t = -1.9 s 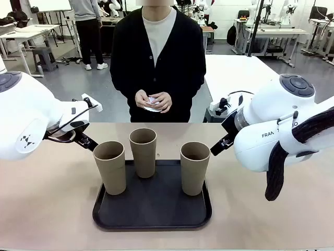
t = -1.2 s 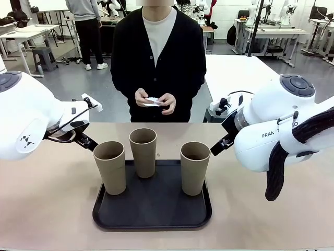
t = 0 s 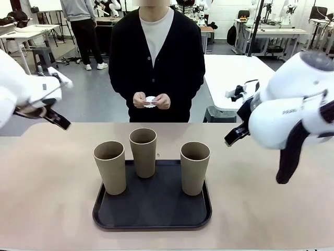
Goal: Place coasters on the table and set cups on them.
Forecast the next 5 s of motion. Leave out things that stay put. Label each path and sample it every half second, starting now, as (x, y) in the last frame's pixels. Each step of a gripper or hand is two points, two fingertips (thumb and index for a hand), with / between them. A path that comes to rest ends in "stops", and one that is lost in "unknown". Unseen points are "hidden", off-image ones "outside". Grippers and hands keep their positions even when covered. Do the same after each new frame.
white scalloped paper coaster: (150, 103) (150, 104) (149, 104) (149, 105) (149, 105) (149, 106) (149, 107) (150, 105) (183, 108) (228, 130) (243, 143)
hand on the left: (145, 100)/(149, 104) (144, 101)/(148, 104) (144, 101)/(148, 104) (143, 101)/(147, 104) (143, 101)/(147, 105) (143, 102)/(147, 105) (143, 102)/(147, 105) (140, 102)/(146, 105) (139, 101)/(146, 105) (137, 101)/(145, 105) (136, 101)/(144, 105)
hand on the right: (153, 100)/(152, 103) (153, 101)/(152, 104) (153, 100)/(153, 104) (152, 100)/(153, 104) (153, 101)/(152, 105) (154, 102)/(152, 105) (154, 102)/(151, 105) (156, 99)/(153, 103) (189, 105)/(185, 109) (230, 128)/(234, 126) (235, 136)/(246, 133)
robot's left gripper: (68, 130)/(48, 118) (60, 144)/(39, 131) (31, 149)/(6, 133) (29, 138)/(8, 136) (2, 100)/outside outside (3, 111)/outside outside stops
robot's right gripper: (246, 134)/(227, 144) (269, 153)/(247, 171) (282, 164)/(257, 186) (282, 149)/(255, 158) (312, 105)/(303, 88) outside outside outside stops

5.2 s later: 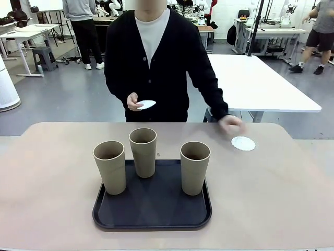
white scalloped paper coaster: (146, 105) (142, 105) (138, 106) (139, 106) (145, 106) (149, 104) (151, 103) stops
hand on the left: (136, 101)/(144, 105) (136, 102)/(141, 106) (133, 104)/(137, 107) (135, 104)/(139, 107) (140, 103)/(143, 107) (144, 103)/(145, 108) (146, 103)/(148, 107) (145, 101)/(150, 105) stops
hand on the right: (230, 133)/(242, 132) (146, 99)/(145, 109) (142, 105)/(140, 110) (142, 105)/(144, 109) (148, 104)/(149, 108) (152, 103)/(153, 107) (154, 101)/(154, 105) stops
robot's right gripper: outside outside outside (296, 123)/(293, 141) (254, 121)/(248, 137) (251, 124)/(247, 140) (249, 120)/(248, 137) (236, 137)/(238, 156) (223, 148)/(228, 168) stops

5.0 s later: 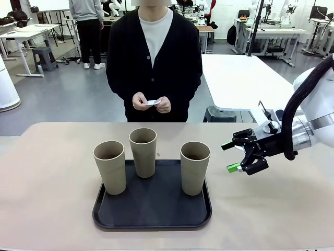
tall beige cup: (194, 167) (194, 167) (194, 167) (194, 167) (194, 167) (194, 167) (193, 166) (190, 165) (189, 165) (191, 158) (201, 136)
robot's right gripper: (222, 150)/(227, 170) (213, 161)/(221, 180) (208, 160)/(217, 180) (204, 160)/(213, 179) (201, 158)/(208, 177) (197, 159)/(205, 178) (190, 161)/(198, 179) (186, 169)/(187, 173) (184, 167)/(189, 176) (186, 157)/(194, 174) (196, 128)/(204, 148)

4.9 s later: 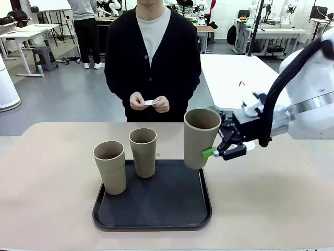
tall beige cup: (200, 138) (206, 128) (206, 125) (240, 106) (273, 87) (273, 88) (272, 88) (266, 99) (257, 111) (254, 121) (253, 121)
robot's right gripper: (194, 134)/(202, 153) (200, 126)/(207, 146) (199, 124)/(206, 145) (248, 96)/(252, 112) (275, 85)/(278, 97) (266, 90)/(268, 101) (267, 90)/(269, 101) (262, 100)/(263, 110) (253, 112)/(256, 120) (250, 122)/(254, 132) (249, 121)/(253, 131)

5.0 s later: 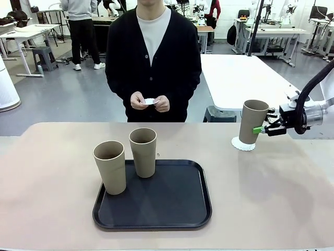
tall beige cup: (253, 121) (252, 119) (251, 120) (249, 123) (249, 124) stops
robot's right gripper: (249, 121)/(253, 131) (249, 119)/(252, 129) (248, 121)/(251, 131) (246, 123)/(249, 133) (247, 124)/(250, 133) (246, 125)/(249, 134) (246, 125)/(249, 134) (245, 126)/(248, 134) (246, 127)/(250, 137) (246, 129)/(251, 139) (252, 130)/(256, 141)

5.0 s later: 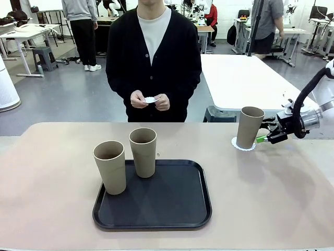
robot's right gripper: (252, 130)/(256, 141) (271, 132)/(273, 142) (289, 122)/(283, 135) (300, 109)/(286, 122) (301, 103)/(287, 117) (300, 103)/(286, 116) (300, 103)/(286, 116) (308, 109)/(293, 115) outside outside outside

